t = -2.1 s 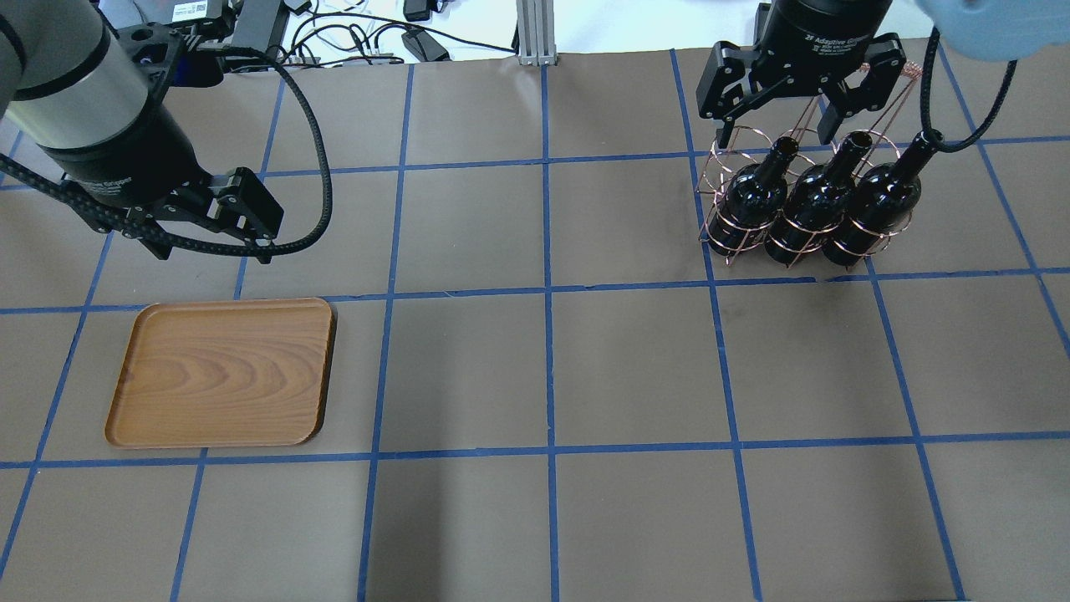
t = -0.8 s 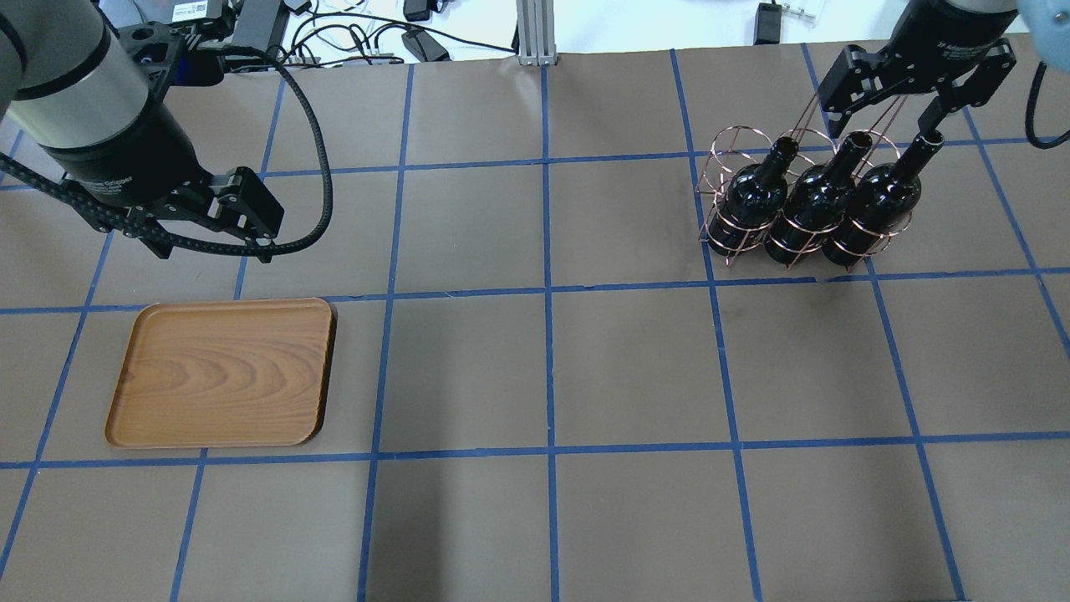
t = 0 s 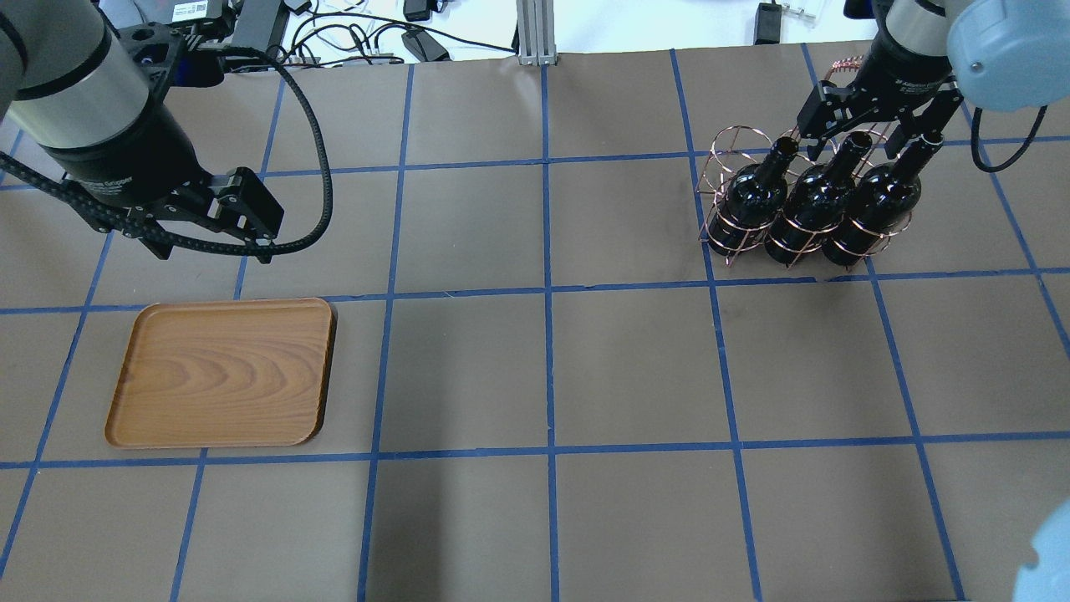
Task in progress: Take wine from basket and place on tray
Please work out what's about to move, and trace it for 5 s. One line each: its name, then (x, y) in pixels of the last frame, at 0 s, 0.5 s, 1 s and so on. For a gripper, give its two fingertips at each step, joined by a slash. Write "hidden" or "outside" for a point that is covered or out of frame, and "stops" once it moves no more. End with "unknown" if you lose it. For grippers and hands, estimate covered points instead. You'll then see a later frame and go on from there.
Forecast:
dark wine bottle: (816, 201) (816, 201) (821, 193) (856, 170) (820, 198) (658, 261) (593, 289) (527, 317) (495, 331) stops
robot's right gripper: (815, 153)/(887, 152) (818, 164)/(868, 163) (833, 161)/(859, 160) (888, 102)/(920, 102) (874, 132)/(914, 134) (597, 228)/(629, 233) (491, 270)/(518, 276) (471, 291)/(496, 298) (460, 275)/(518, 295) (609, 153)/(697, 162) (755, 140)/(852, 136)

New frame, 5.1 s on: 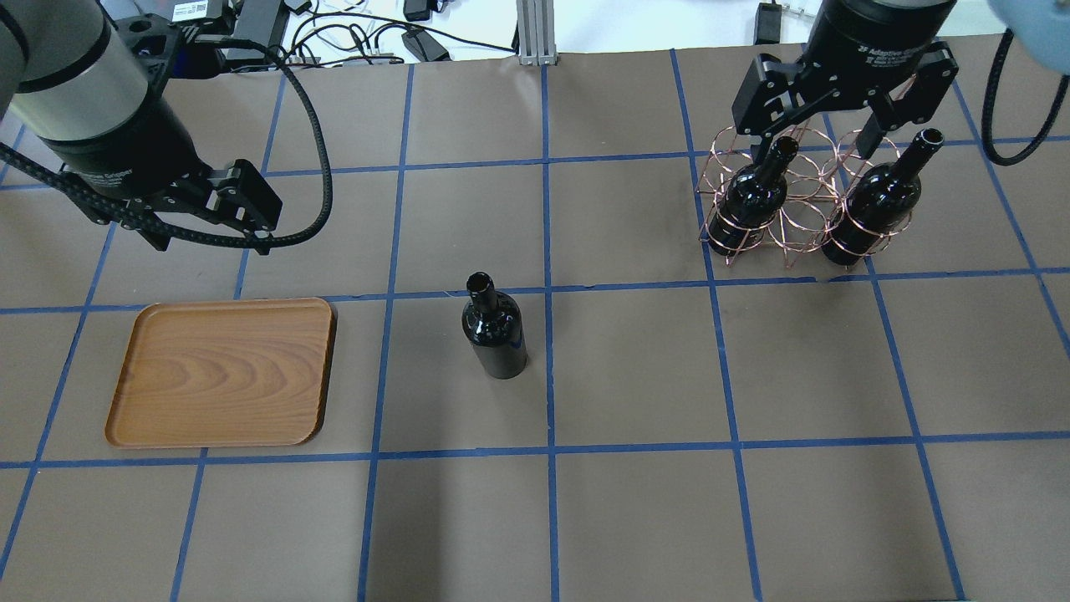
dark wine bottle: (495, 331) (495, 331) (495, 331) (495, 331) (495, 331) (494, 331) (492, 327) (485, 318) (437, 294) (348, 305) (257, 319)
robot's left gripper: (169, 236)/(263, 241) (260, 236)/(352, 246) (364, 248)/(452, 263) (418, 251)/(498, 267) (437, 272)/(507, 288) (448, 284)/(500, 297) (461, 289)/(489, 296) (456, 277)/(480, 283) (367, 233)/(392, 240) (222, 221)/(246, 230) (137, 260)/(159, 267)

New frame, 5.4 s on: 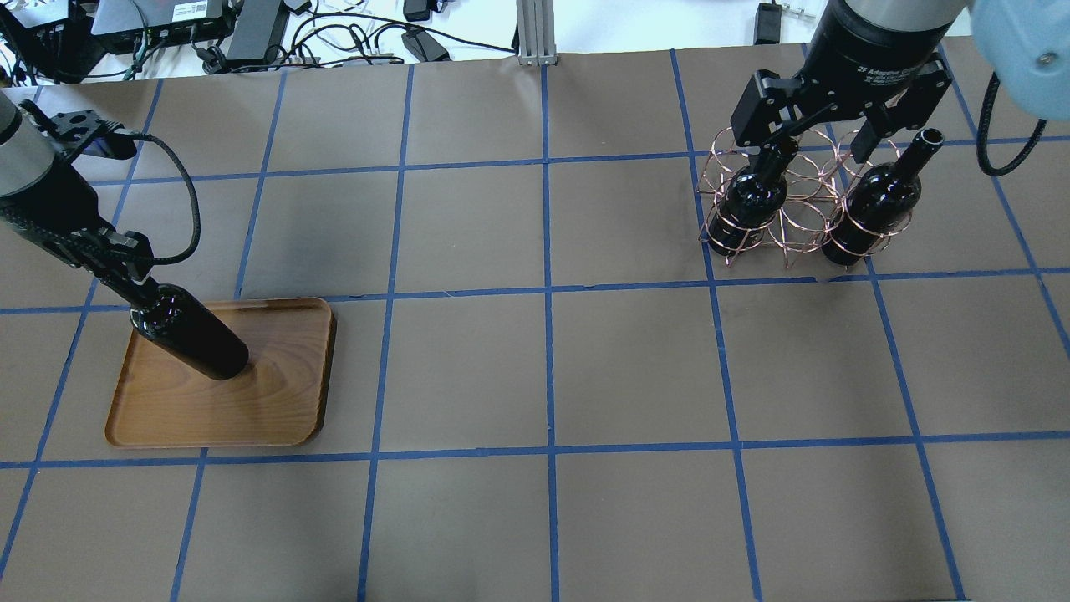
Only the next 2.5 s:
robot's left gripper: (123, 279)/(145, 284) (121, 282)/(145, 287) (85, 273)/(149, 279) (110, 222)/(191, 223) (190, 212)/(276, 215) (215, 226)/(302, 233)

